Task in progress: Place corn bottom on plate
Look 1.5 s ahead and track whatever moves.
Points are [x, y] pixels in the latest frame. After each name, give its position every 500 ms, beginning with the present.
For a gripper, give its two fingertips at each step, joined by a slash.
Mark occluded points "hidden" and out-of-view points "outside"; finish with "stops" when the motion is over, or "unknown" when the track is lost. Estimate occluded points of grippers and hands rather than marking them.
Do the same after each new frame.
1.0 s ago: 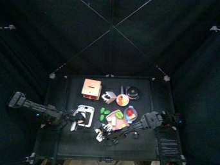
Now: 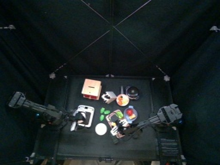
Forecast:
robot's right gripper: [113, 126]/[118, 122] [116, 124]/[121, 121] stops

